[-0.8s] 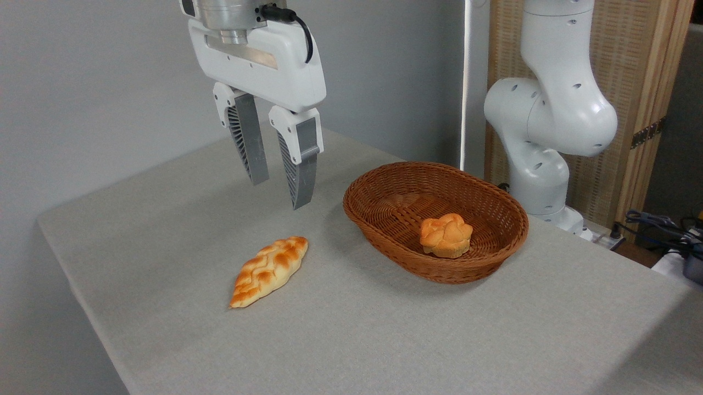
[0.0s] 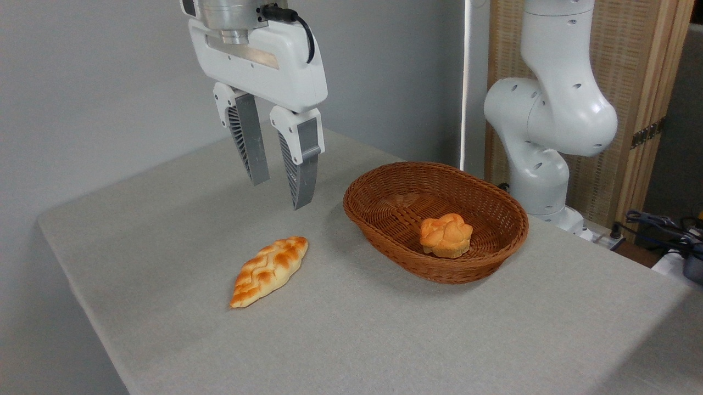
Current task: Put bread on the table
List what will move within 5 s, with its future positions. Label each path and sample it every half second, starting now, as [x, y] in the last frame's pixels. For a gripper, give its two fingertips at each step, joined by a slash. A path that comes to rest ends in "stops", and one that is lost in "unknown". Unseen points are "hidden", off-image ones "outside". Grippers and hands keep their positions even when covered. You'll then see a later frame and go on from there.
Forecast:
round orange bread roll: [446, 236] [446, 236] [446, 236] [446, 236] [446, 236] [446, 234] [447, 230] [428, 211] [384, 201] [354, 235] [325, 269]
robot gripper: [260, 182]/[301, 205] [297, 176]/[335, 200] [405, 178]/[433, 204] [422, 202]/[448, 230] [437, 223]/[460, 251] [443, 232]/[458, 250] [447, 234]/[457, 244] [427, 213]/[435, 222] [380, 193]/[389, 205] [340, 201]/[353, 221] [301, 210]/[317, 236]

